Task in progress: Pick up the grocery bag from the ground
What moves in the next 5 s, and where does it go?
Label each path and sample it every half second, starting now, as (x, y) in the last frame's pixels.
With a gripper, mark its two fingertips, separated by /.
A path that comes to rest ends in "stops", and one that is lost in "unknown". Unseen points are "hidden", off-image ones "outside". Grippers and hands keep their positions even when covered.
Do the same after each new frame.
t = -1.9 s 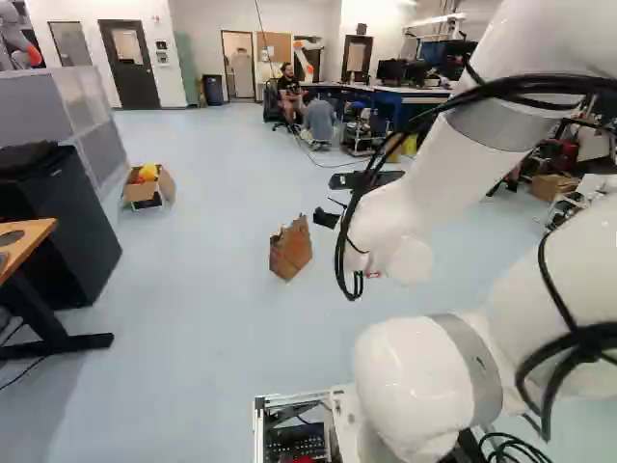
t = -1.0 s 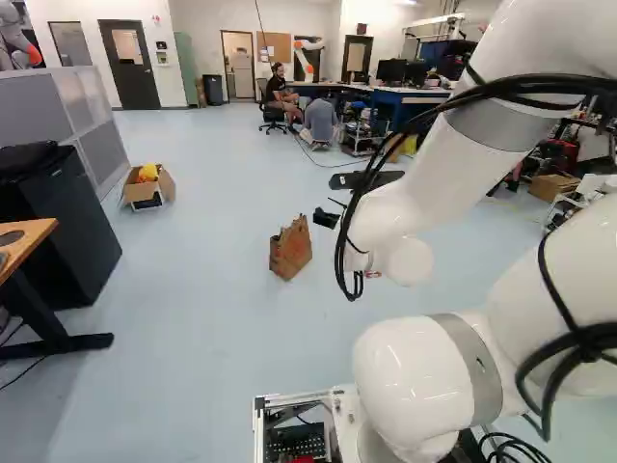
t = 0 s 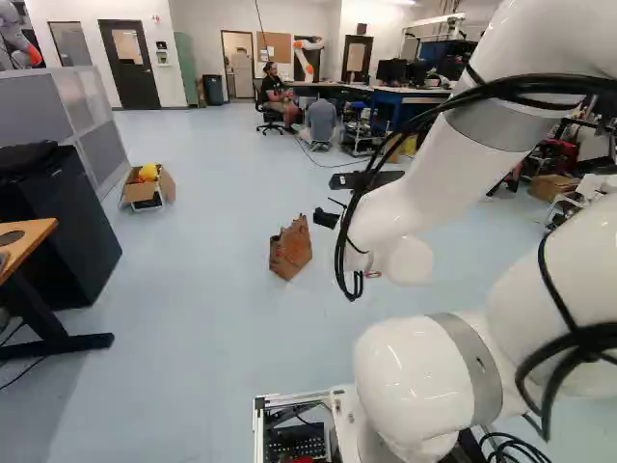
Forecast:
brown paper grocery bag: (290, 250) (290, 250) (290, 251) (290, 256) (291, 271) (296, 291) (305, 313) (317, 332) (320, 340) stops
robot's right gripper: (318, 211)/(360, 209) (318, 211)/(360, 209) (318, 211)/(360, 209) (318, 211)/(360, 209) (318, 211)/(360, 209) (318, 211)/(360, 209) (318, 211)/(360, 209) (318, 211)/(360, 209) (318, 212)/(359, 210) (316, 234)/(355, 232) (313, 257)/(351, 254)

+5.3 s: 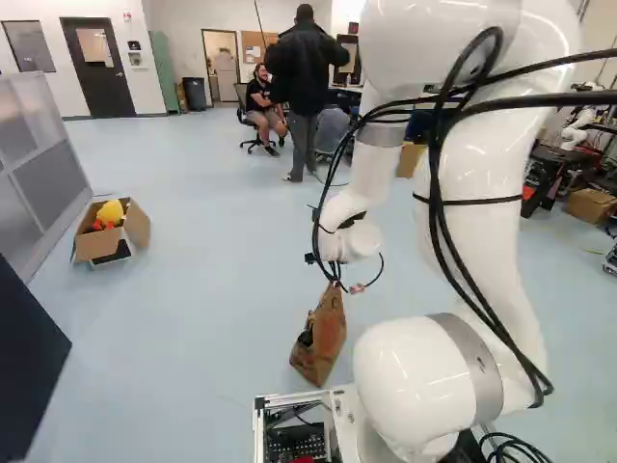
brown paper grocery bag: (320, 340) (320, 340) (320, 340) (320, 340) (320, 340) (320, 340) (319, 340) (317, 340) (309, 332) (311, 320) (312, 309)
robot's right gripper: (311, 261)/(347, 259) (307, 266)/(341, 266) (305, 273)/(337, 274) (303, 288)/(333, 292) (303, 308)/(333, 314) (302, 314)/(332, 320) (311, 318)/(323, 321) (317, 317)/(318, 317) (317, 307)/(319, 308) (319, 296)/(320, 297) (320, 285)/(321, 285)

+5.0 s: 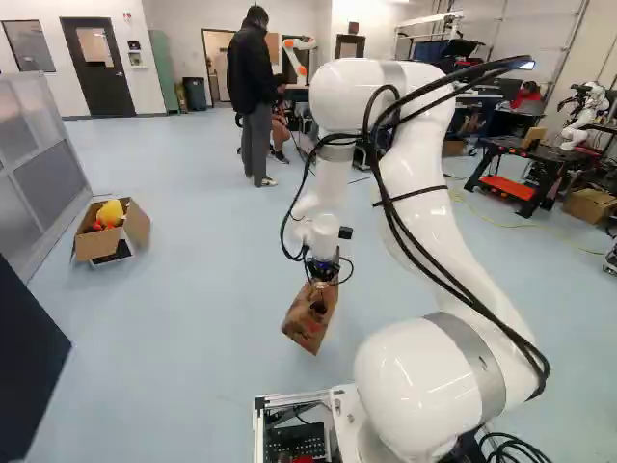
brown paper grocery bag: (312, 309) (319, 286) (326, 264) (330, 243) (332, 234) (333, 234) (336, 233) (336, 232) (332, 232) (327, 232) (325, 232)
robot's right gripper: (320, 285)/(321, 285) (321, 272)/(322, 272) (324, 248)/(326, 249) (327, 227)/(329, 227) (328, 216)/(330, 217) (329, 216)/(331, 216) (333, 214)/(334, 214) (337, 211)/(338, 211) stops

